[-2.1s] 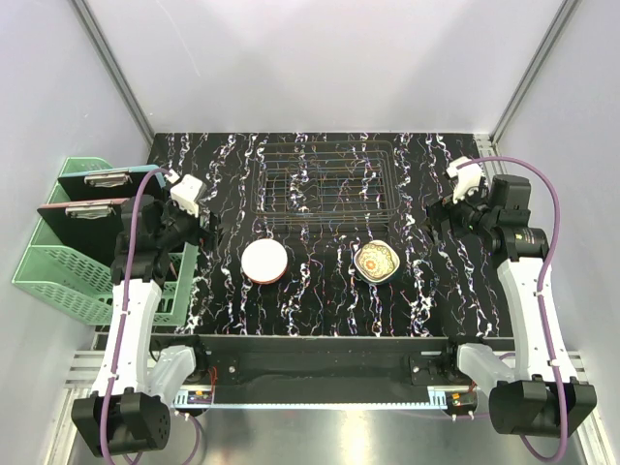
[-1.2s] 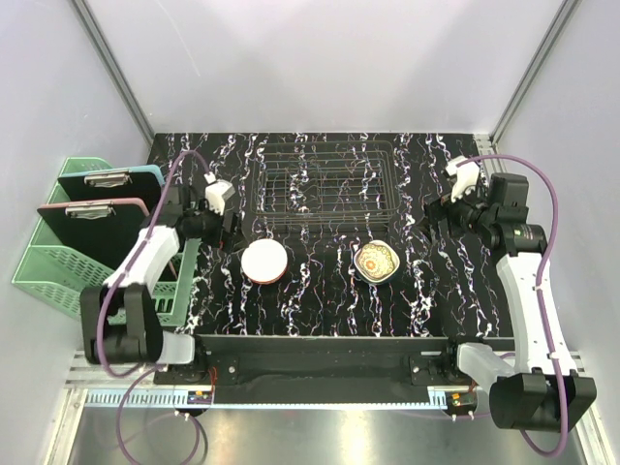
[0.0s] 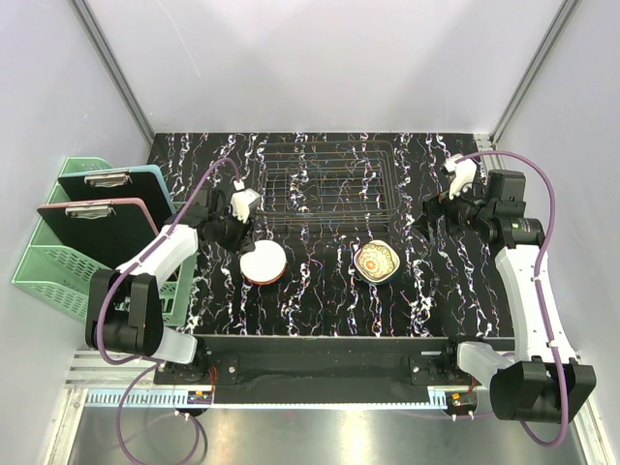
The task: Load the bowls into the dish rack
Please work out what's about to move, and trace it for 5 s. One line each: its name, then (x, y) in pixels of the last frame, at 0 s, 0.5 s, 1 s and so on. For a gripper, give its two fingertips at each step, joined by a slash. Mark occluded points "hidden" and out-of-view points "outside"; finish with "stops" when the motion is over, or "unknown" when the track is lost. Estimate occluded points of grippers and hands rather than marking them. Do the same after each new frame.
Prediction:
orange bowl with white interior: (263, 261) (263, 261) (264, 260) (264, 260) (277, 222) (295, 210) (311, 213) (318, 216) stops
robot's left gripper: (247, 242)/(254, 248) (251, 245)/(252, 246) (252, 248)/(252, 248) (251, 243)/(251, 243) (264, 206)/(264, 206) (283, 190)/(283, 190) (302, 192)/(302, 192) (309, 196)/(309, 196) stops
robot's right gripper: (414, 224)/(441, 209) (414, 224)/(440, 209) (413, 222)/(439, 208) (409, 220)/(434, 205) (372, 207)/(384, 197) (346, 204)/(347, 205) (335, 207)/(336, 210) (330, 209)/(330, 213) stops

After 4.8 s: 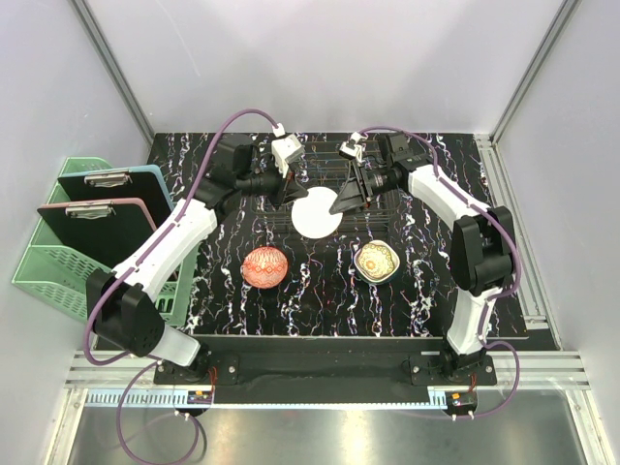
orange bowl with white interior: (317, 213) (317, 216) (316, 218) (319, 213) (333, 171) (337, 157) (328, 158) (318, 161) (311, 164) (306, 166) (306, 164)
robot's left gripper: (308, 192)/(308, 192) (306, 187)/(309, 192) (305, 185)/(308, 190) (291, 182)/(294, 186) (253, 193)/(256, 195) (239, 210)/(249, 219) (227, 222)/(248, 241) (224, 227)/(245, 245) (222, 233)/(244, 251) stops
robot's right gripper: (330, 212)/(328, 217) (328, 213)/(327, 218) (326, 213)/(328, 218) (325, 210)/(332, 212) (330, 170)/(344, 163) (336, 165)/(350, 149) (323, 166)/(333, 147) (314, 168)/(321, 148) (308, 169)/(312, 148) (303, 166)/(306, 145) (305, 163)/(310, 143)

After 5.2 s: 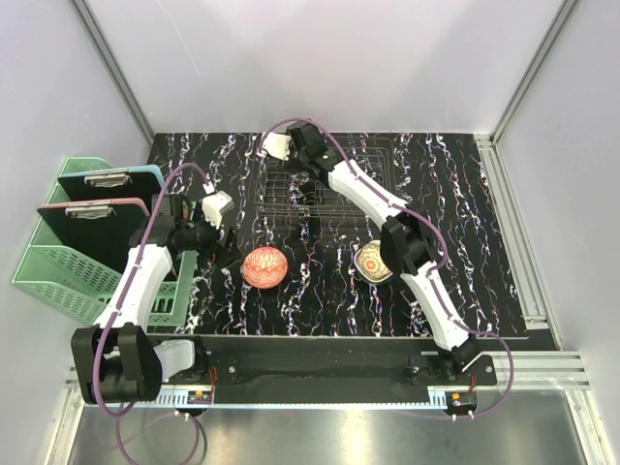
robot's left gripper: (221, 237)/(242, 255) (221, 239)/(242, 256) (221, 238)/(242, 256) (221, 238)/(242, 256) (220, 238)/(241, 255) (219, 239)/(240, 256) (221, 244)/(241, 261) (225, 253)/(243, 269) (230, 256)/(247, 271) (236, 255)/(251, 270) (237, 253)/(251, 269)
robot's right gripper: (305, 160)/(310, 140) (309, 154)/(315, 133) (309, 170)/(314, 148) (304, 169)/(309, 148) (303, 172)/(306, 151) (301, 177)/(304, 149) (303, 173)/(305, 144) (305, 179)/(307, 150) (299, 185)/(305, 155) (296, 158)/(307, 128) (300, 176)/(309, 149)

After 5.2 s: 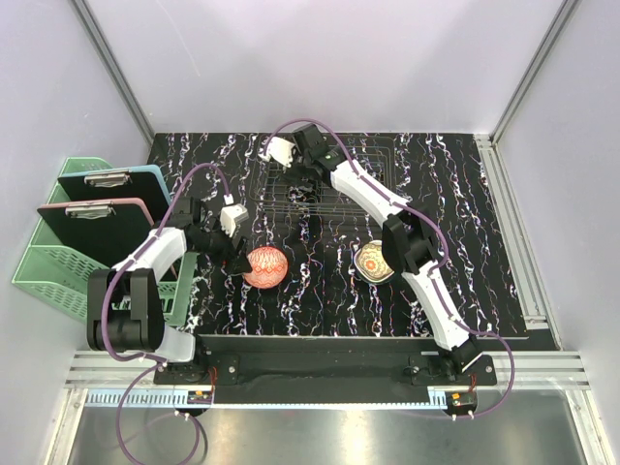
blue zigzag bowl with red patterned interior: (264, 267) (264, 267) (264, 267) (261, 268) (258, 268) (262, 216) (281, 204) (285, 198) (288, 200) stops
robot's left gripper: (237, 254)/(251, 269) (237, 254)/(251, 269) (237, 256)/(252, 270) (248, 267)/(251, 270) (251, 260)/(251, 260) (248, 197)/(248, 197) (271, 189)/(271, 189) (277, 184)/(277, 184) stops
robot's right gripper: (302, 180)/(311, 152) (303, 167)/(312, 139) (301, 152)/(312, 124) (312, 169)/(327, 142) (315, 171)/(333, 145) (323, 180)/(338, 164) (313, 189)/(320, 180) (311, 193)/(314, 190) (307, 196)/(306, 196) (301, 195)/(299, 199) (301, 197)/(299, 200)

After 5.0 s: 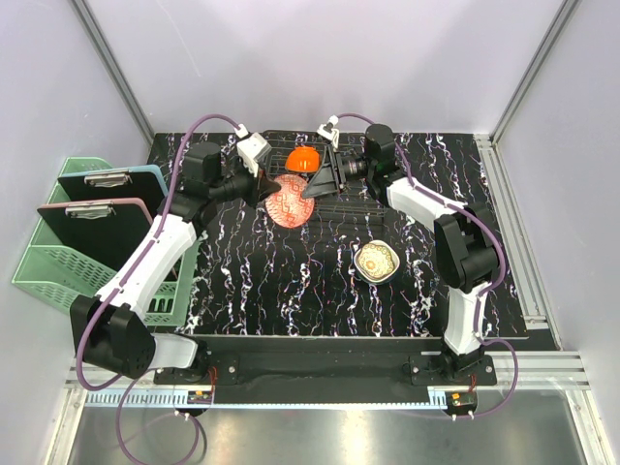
blue zigzag bowl with red patterned interior: (290, 201) (291, 198) (313, 171) (325, 164) (320, 177) (314, 181) (307, 186) (302, 189) stops
robot's left gripper: (280, 185)/(280, 185) (265, 176)/(283, 193) (228, 194)/(253, 210) (226, 212)/(250, 227) (223, 216)/(247, 230) stops
robot's right gripper: (301, 197)/(299, 200) (299, 201)/(301, 203) (313, 173)/(326, 163) (328, 174)/(340, 156) (315, 189)/(323, 169) (312, 192)/(319, 172) (307, 197)/(312, 177) (302, 198)/(306, 177) (300, 200)/(304, 172) stops

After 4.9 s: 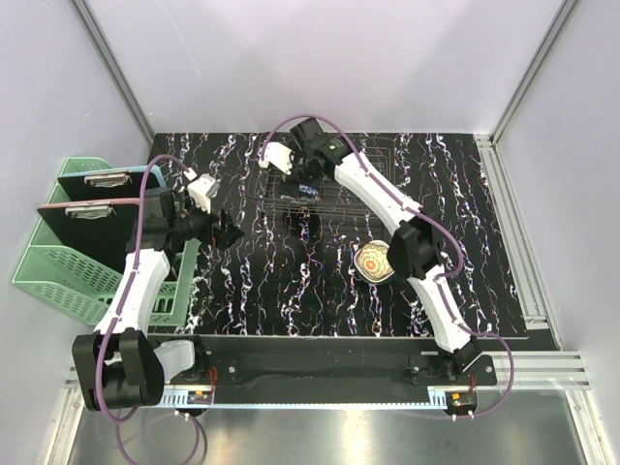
blue zigzag bowl with red patterned interior: (300, 191) (300, 191) (300, 191) (301, 191) (305, 194) (311, 199) hidden (311, 199) hidden (311, 199) (311, 199)
robot's left gripper: (219, 219)/(243, 232) (216, 201)/(240, 212) (234, 172)/(258, 183) (244, 178)/(267, 188) (258, 188)/(273, 196) (259, 187)/(280, 201) (303, 186)/(320, 212) (343, 239)/(353, 262) (356, 244)/(365, 261) (358, 254)/(365, 264) (361, 257)/(363, 260)
robot's right gripper: (301, 198)/(306, 169) (310, 180)/(325, 155) (375, 150)/(401, 139) (386, 176)/(402, 170) (396, 177)/(399, 176) (392, 178)/(412, 172) (401, 166)/(427, 156) (421, 188)/(445, 178) (440, 193)/(465, 186) stops

